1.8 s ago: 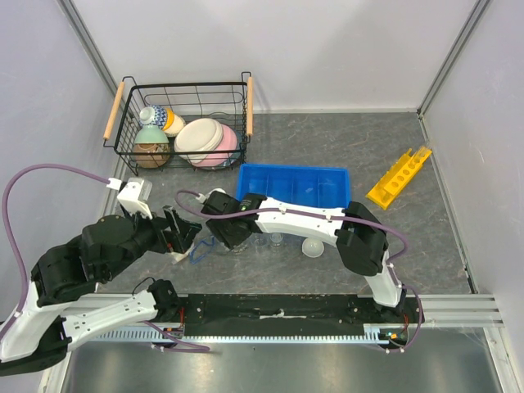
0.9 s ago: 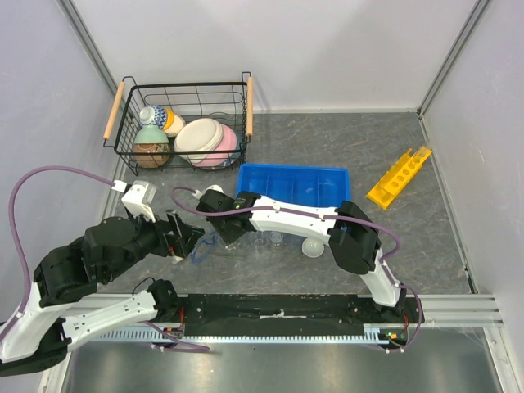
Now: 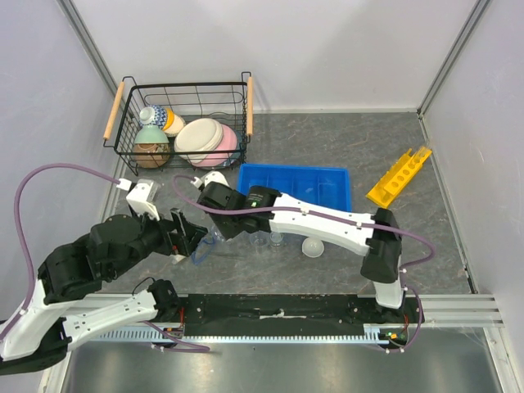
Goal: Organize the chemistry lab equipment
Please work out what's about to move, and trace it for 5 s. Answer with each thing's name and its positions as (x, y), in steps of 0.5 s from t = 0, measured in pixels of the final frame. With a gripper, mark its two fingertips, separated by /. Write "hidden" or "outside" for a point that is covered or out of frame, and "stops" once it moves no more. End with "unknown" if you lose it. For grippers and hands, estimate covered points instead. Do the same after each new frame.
clear glass flask: (219, 232) (257, 191) (316, 168) (323, 174) (329, 181) (332, 185) stops
robot's left gripper: (180, 223)/(207, 228) (194, 221)/(221, 227) (226, 224)/(252, 233) (240, 227)/(265, 237) (243, 231)/(268, 241) (245, 233)/(269, 243) (247, 234)/(271, 244) (249, 235)/(274, 245) (255, 231)/(280, 240) (252, 235)/(277, 245) (247, 234)/(271, 243)
robot's right gripper: (226, 229)/(232, 225) (262, 189)/(269, 186) (316, 165)/(322, 165) (342, 174)/(349, 174) (333, 178)/(339, 178) (333, 181)/(339, 181) (331, 183)/(337, 184) (331, 182)/(339, 183) (330, 163)/(342, 163) (332, 161)/(345, 162) (335, 170)/(348, 170)

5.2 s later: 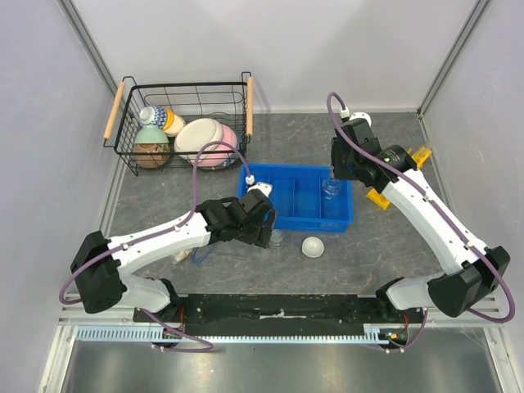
clear glass beaker: hidden (260, 239) (260, 239) (257, 233) (254, 226) (289, 206) (317, 198) (331, 200) (335, 204) (334, 207) (334, 209)
robot's left gripper: (244, 232)/(266, 239) (237, 231)/(252, 234) (245, 234)/(256, 236) (250, 238)/(250, 238) (245, 226)/(245, 226) (282, 193)/(282, 193) (320, 194)/(320, 194) (329, 200)/(329, 200) (329, 205)/(329, 205) stops
robot's right gripper: (335, 171)/(347, 171) (333, 171)/(346, 171) (333, 174)/(345, 173) (334, 175)/(346, 175) (336, 175)/(348, 175) (349, 165)/(362, 166) (369, 171)/(382, 172) (361, 190)/(374, 192) stops

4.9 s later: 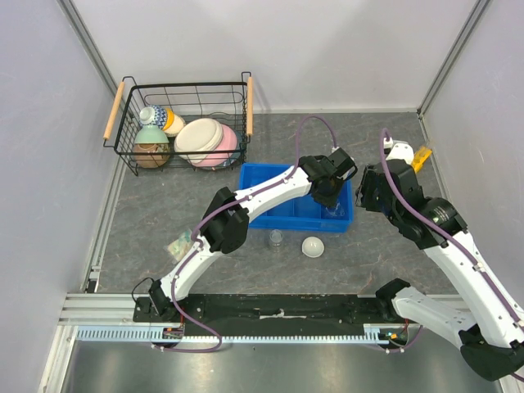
robot's left gripper: (328, 207)/(331, 208) (324, 205)/(330, 208) (315, 191)/(322, 194) (269, 204)/(282, 209) (228, 223)/(249, 230) (217, 232)/(239, 240) stops
robot's right gripper: (358, 191)/(371, 193) (359, 191)/(372, 193) (353, 191)/(367, 193) (326, 194)/(343, 193) (283, 229)/(302, 222) (272, 239)/(292, 230) (264, 243)/(284, 233) (266, 243)/(286, 233) (268, 241)/(287, 232) (271, 240)/(286, 233) (272, 239)/(284, 234)

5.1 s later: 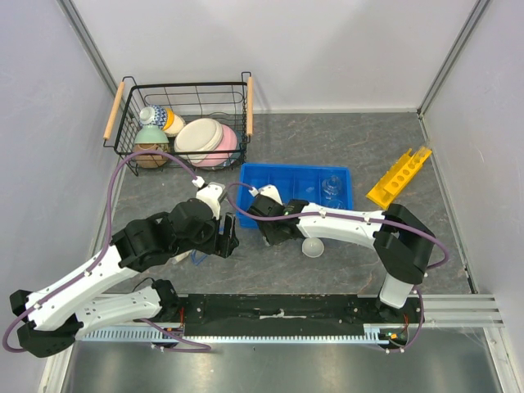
small glass bottle: (277, 239) (277, 238) (287, 214) (299, 189) (307, 185) (306, 186) (305, 185) (305, 184) (305, 183) hidden (305, 183)
robot's left gripper: (216, 234)/(238, 242) (216, 234)/(238, 242) (218, 235)/(239, 242) (220, 235)/(241, 243) (222, 236)/(242, 245) (222, 236)/(243, 245) (222, 236)/(243, 245) (221, 235)/(243, 245) (217, 233)/(244, 243) (208, 238)/(235, 244) (190, 241)/(219, 239)
robot's right gripper: (272, 239)/(284, 234) (275, 240)/(288, 234) (275, 215)/(289, 210) (293, 178)/(307, 176) (302, 177)/(316, 175) (302, 182)/(314, 181) (300, 181)/(313, 179) (302, 174)/(319, 173) (309, 183)/(331, 181) (290, 236)/(311, 229) (259, 247)/(279, 236)

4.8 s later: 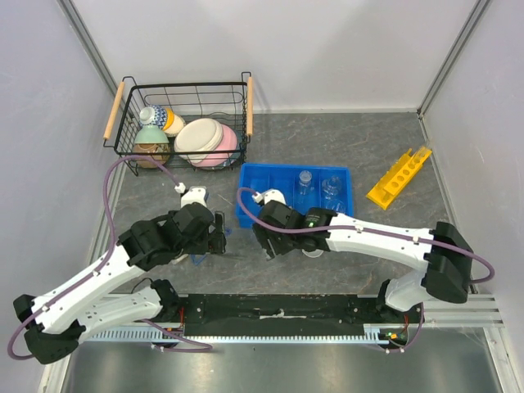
robot's left gripper: (195, 240)/(224, 241) (196, 238)/(223, 233) (204, 236)/(226, 232) (204, 224)/(223, 223) (204, 226)/(220, 226) (211, 226)/(221, 226) (217, 226)/(218, 226) (215, 225)/(215, 225) (207, 218)/(207, 218) (198, 223)/(211, 223) (201, 233)/(210, 233)
robot's right gripper: (267, 250)/(287, 239) (260, 239)/(281, 228) (272, 236)/(294, 226) (276, 240)/(298, 229) (276, 242)/(298, 231) (276, 242)/(298, 231) (278, 244)/(300, 233) stops

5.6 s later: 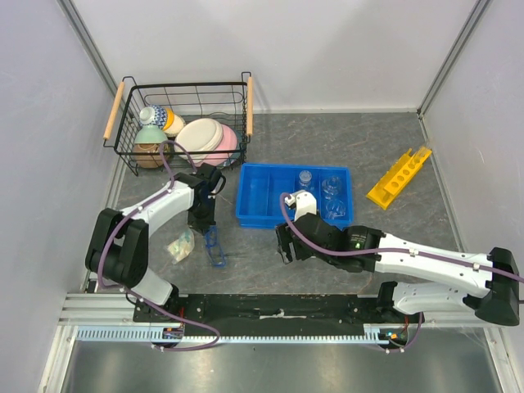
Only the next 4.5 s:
blue safety glasses: (214, 246) (221, 202) (237, 190) (246, 190) (250, 190) (252, 191) (255, 195) stops
robot's left gripper: (205, 233)/(205, 233) (209, 186)/(209, 186) (234, 178)/(234, 178) (243, 174)/(243, 174) (246, 173)/(246, 173) (247, 175)/(247, 175) (247, 183)/(253, 185) (239, 181)/(250, 184) (201, 212)/(216, 212) (190, 223)/(206, 221)
robot's right gripper: (279, 248)/(301, 237) (284, 246)/(306, 236) (295, 241)/(318, 232) (295, 246)/(318, 237) (297, 248)/(320, 239) (298, 250)/(321, 241) (300, 249)/(322, 241) (299, 250)/(321, 241) (265, 247)/(287, 234) (225, 261)/(244, 245)

